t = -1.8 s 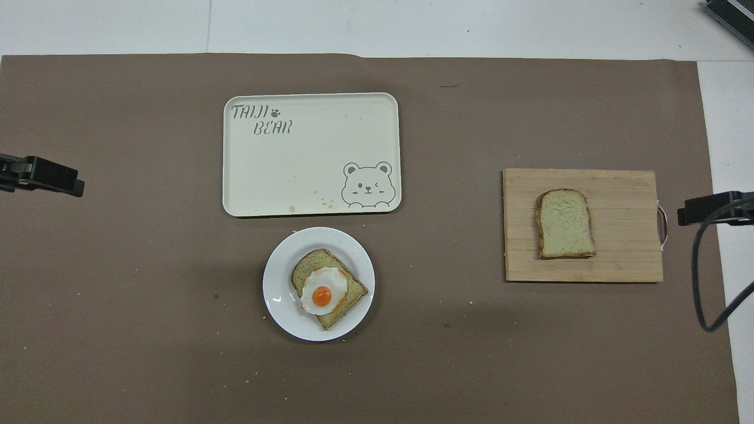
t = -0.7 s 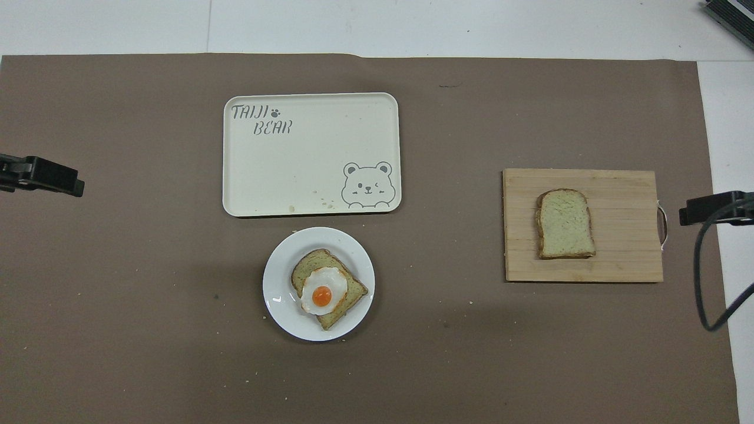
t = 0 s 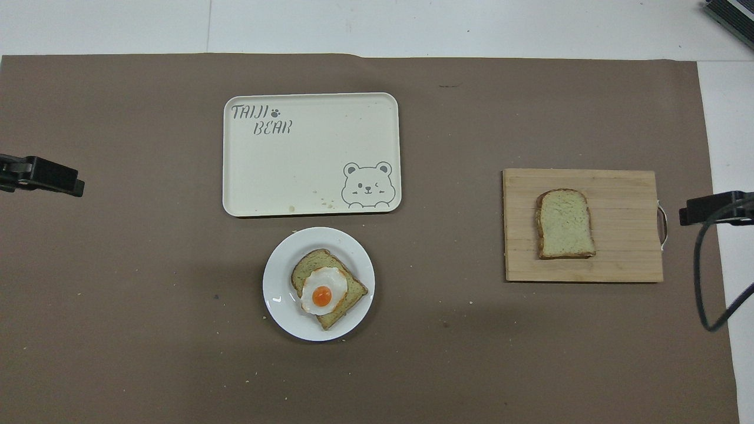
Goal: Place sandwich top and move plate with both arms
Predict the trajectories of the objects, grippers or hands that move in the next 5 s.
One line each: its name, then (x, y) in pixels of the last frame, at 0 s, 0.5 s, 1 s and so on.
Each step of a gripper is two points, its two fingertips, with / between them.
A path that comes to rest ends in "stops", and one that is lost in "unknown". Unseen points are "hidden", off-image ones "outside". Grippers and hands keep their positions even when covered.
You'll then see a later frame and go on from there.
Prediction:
robot's right gripper: outside/(686, 216) outside/(687, 216) outside/(687, 216) outside/(690, 216) (743, 216)/(677, 219) (685, 202)/(634, 207) (637, 198)/(595, 203) (617, 207)/(578, 211) (597, 214)/(571, 216) (586, 215)/(582, 215) (584, 209)/(583, 209)

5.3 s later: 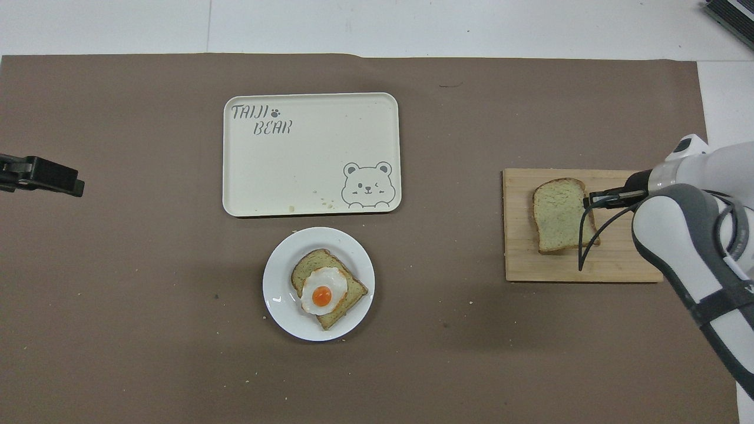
plain bread slice: (563, 216) (537, 211) (465, 228) (399, 252) (335, 262) (313, 278) stops
robot's left gripper: (76, 188)/(11, 185) (76, 188)/(11, 185) (76, 188)/(11, 185) (76, 188)/(11, 185) (76, 188)/(11, 185) (76, 188)/(11, 185) (76, 188)/(11, 185) (76, 188)/(11, 185) (76, 188)/(11, 185) (76, 188)/(11, 185) (107, 210)/(51, 209)
robot's right gripper: (588, 203)/(586, 203) (573, 199)/(571, 199) (487, 215)/(486, 215) (420, 245)/(418, 245) (356, 252)/(354, 252) (329, 270)/(327, 270) (335, 270)/(334, 270) (367, 249)/(343, 250) (456, 204)/(412, 205) (534, 186)/(487, 187) (604, 189)/(547, 189)

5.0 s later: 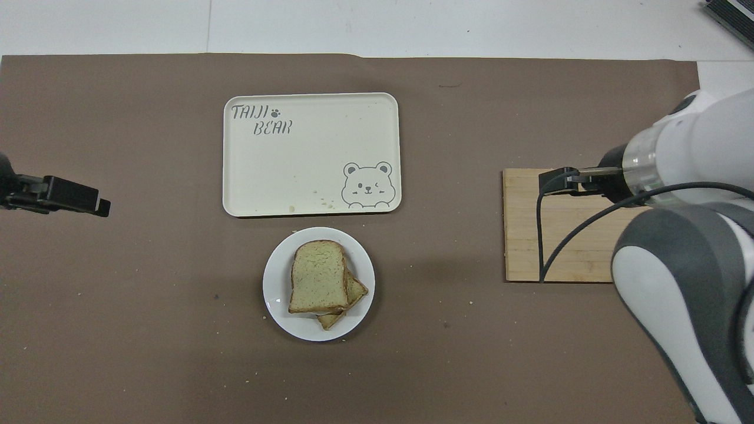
plain bread slice: (318, 277) (318, 277) (318, 277) (318, 277) (318, 277) (321, 275) (301, 234) (278, 180) (290, 154) (306, 145) (311, 143)
round white plate: (318, 284) (318, 284) (318, 284) (318, 284) (318, 284) (321, 281) (300, 242) (278, 189) (290, 162) (306, 153) (311, 151)
bread slice with egg topping: (328, 289) (328, 289) (328, 289) (328, 289) (328, 289) (330, 288) (310, 248) (290, 194) (303, 168) (317, 158) (322, 157)
robot's left gripper: (104, 209)/(48, 207) (185, 251)/(147, 247) (246, 274)/(216, 271) (275, 285)/(251, 285) (286, 290)/(269, 290) (286, 283)/(284, 283) (253, 248)/(251, 249) (233, 193)/(231, 194) (257, 168)/(255, 169) (272, 153)/(263, 159) (226, 125)/(202, 142)
robot's right gripper: (601, 189)/(545, 188) (679, 197)/(616, 193) (750, 206)/(683, 197) (752, 210)/(684, 205) (751, 210)/(684, 205) (748, 210)/(681, 206) (753, 217)/(685, 216) (748, 222)/(680, 221) stops

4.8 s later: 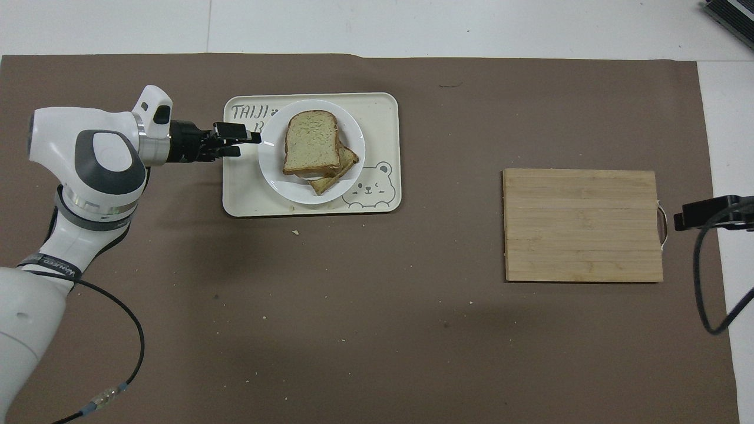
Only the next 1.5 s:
robot's left gripper: (254, 136)/(235, 149) (184, 128)/(153, 142) (123, 142)/(73, 147) (94, 184)/(31, 182)

